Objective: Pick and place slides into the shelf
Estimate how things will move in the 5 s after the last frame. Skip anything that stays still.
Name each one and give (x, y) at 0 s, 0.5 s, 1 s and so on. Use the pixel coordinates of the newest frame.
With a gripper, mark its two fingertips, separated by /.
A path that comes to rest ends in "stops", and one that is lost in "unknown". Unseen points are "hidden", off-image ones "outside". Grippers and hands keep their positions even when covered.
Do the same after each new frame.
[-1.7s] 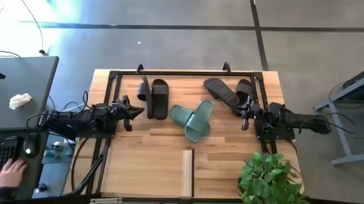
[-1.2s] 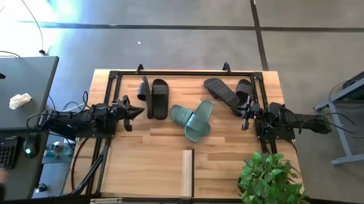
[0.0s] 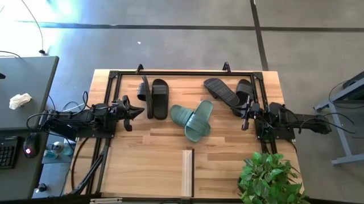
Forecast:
robot's left gripper: (145, 110)/(145, 110) (144, 109)/(144, 109) (129, 98)/(129, 98) (128, 88)/(128, 88) (146, 101)/(146, 101) (151, 99)/(151, 99) (151, 98)/(151, 98) (151, 98)/(151, 98) (151, 98)/(151, 98) (134, 92)/(135, 93) (135, 95)/(139, 100)
robot's right gripper: (230, 108)/(230, 108) (230, 108)/(230, 108) (231, 106)/(231, 106) (233, 104)/(233, 104) (237, 100)/(237, 100) (251, 86)/(251, 86) (244, 90)/(244, 90) (242, 92)/(242, 92) (229, 101)/(230, 99) (224, 99)/(225, 97) (224, 99)/(225, 97)

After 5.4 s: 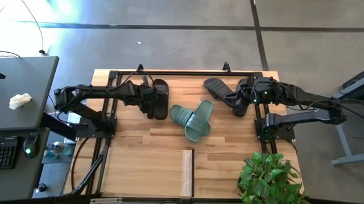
black slide sandal: (146, 97) (147, 97) (148, 92) (146, 91) (144, 92) (148, 99) (157, 103) (160, 104) stops
robot's left gripper: (136, 93)/(142, 99) (137, 90)/(142, 96) (137, 87)/(139, 90) (139, 88)/(139, 88) (136, 87)/(136, 87) (143, 91)/(143, 91) (155, 95)/(155, 95) (160, 95)/(160, 95) (162, 98)/(162, 98) stops
robot's right gripper: (224, 98)/(225, 96) (224, 98)/(225, 96) (224, 98)/(225, 96) (224, 97)/(226, 94) (224, 96)/(226, 94) (219, 100)/(220, 99) (207, 91)/(207, 92) (192, 87)/(193, 91) (184, 92)/(186, 96) (185, 99)/(187, 102) (186, 101)/(188, 105)

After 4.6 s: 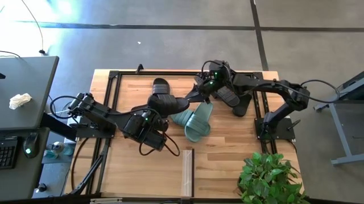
black slide sandal: (162, 106) (162, 106) (162, 105) (162, 105) (162, 106) (161, 113) (158, 129) (154, 145) (152, 154) (152, 158) (151, 162)
robot's left gripper: (162, 99)/(162, 99) (163, 99)/(163, 99) (163, 100)/(163, 100) (163, 106)/(163, 107) (158, 109)/(158, 118) (142, 103)/(144, 112) (120, 99)/(121, 105) (120, 104)/(120, 111) (114, 102)/(113, 108) (117, 106)/(118, 112) (119, 106)/(119, 112)
robot's right gripper: (186, 100)/(188, 103) (185, 100)/(188, 104) (182, 97)/(183, 100) (183, 98)/(183, 98) (183, 94)/(183, 95) (184, 98)/(184, 98) (184, 105)/(184, 105) (171, 118)/(171, 118) (154, 131)/(154, 131) (155, 135)/(155, 135) (159, 137)/(159, 137)

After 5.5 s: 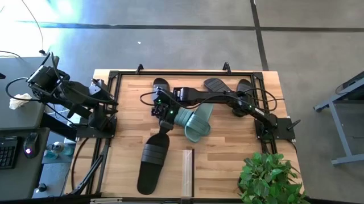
robot's left gripper: (119, 106)/(119, 112) (119, 106)/(119, 112) (124, 107)/(125, 114) (126, 108)/(127, 115) (126, 107)/(127, 114) (127, 105)/(128, 112) (127, 102)/(129, 109) (131, 99)/(134, 106) (144, 93)/(144, 99) (147, 83)/(149, 85) (149, 76)/(152, 76)
robot's right gripper: (159, 138)/(159, 138) (158, 142)/(159, 140) (152, 135)/(153, 133) (173, 122)/(174, 119) (171, 137)/(171, 137) (165, 142)/(165, 142) (163, 146)/(163, 146) (168, 134)/(168, 134) (183, 125)/(183, 125) (198, 134)/(198, 134) (200, 140)/(200, 140)

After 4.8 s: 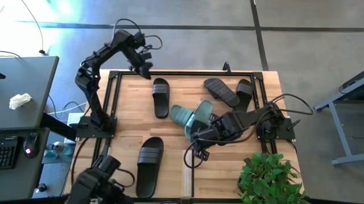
robot's left gripper: (149, 79)/(151, 80) (144, 82)/(147, 84) (147, 85)/(148, 90) (153, 91)/(154, 96) (160, 94)/(161, 99) (160, 93)/(161, 99) (162, 94)/(163, 99) (163, 94)/(165, 99) (160, 92)/(162, 100) (158, 90)/(159, 99) (161, 89)/(162, 96)
robot's right gripper: (200, 139)/(200, 139) (200, 140)/(200, 140) (200, 141)/(200, 141) (204, 145)/(204, 145) (204, 144)/(204, 144) (203, 143)/(203, 143) (201, 138)/(201, 138) (201, 137)/(201, 137) stops

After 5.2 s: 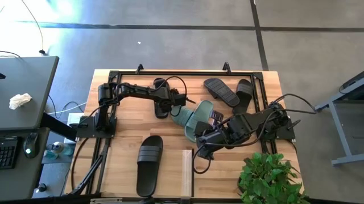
black slide sandal: (162, 98) (162, 98) (163, 101) (169, 97) (175, 93) (176, 100) (179, 105) (181, 109) stops
robot's left gripper: (161, 89)/(163, 95) (163, 91)/(163, 92) (164, 94)/(164, 94) (165, 88)/(165, 88) (172, 88)/(172, 88) (176, 98)/(176, 98) (180, 106)/(180, 106) (180, 107)/(180, 107) (180, 107)/(180, 107) (181, 109)/(181, 112) (178, 111)/(179, 118)
robot's right gripper: (200, 134)/(200, 134) (200, 133)/(200, 133) (199, 131)/(199, 131) (200, 123)/(200, 123) (215, 87)/(216, 86) (212, 78)/(215, 77) (195, 82)/(199, 81) (191, 88)/(195, 88) (190, 92)/(191, 91) (191, 90)/(191, 90) (193, 85)/(193, 85)

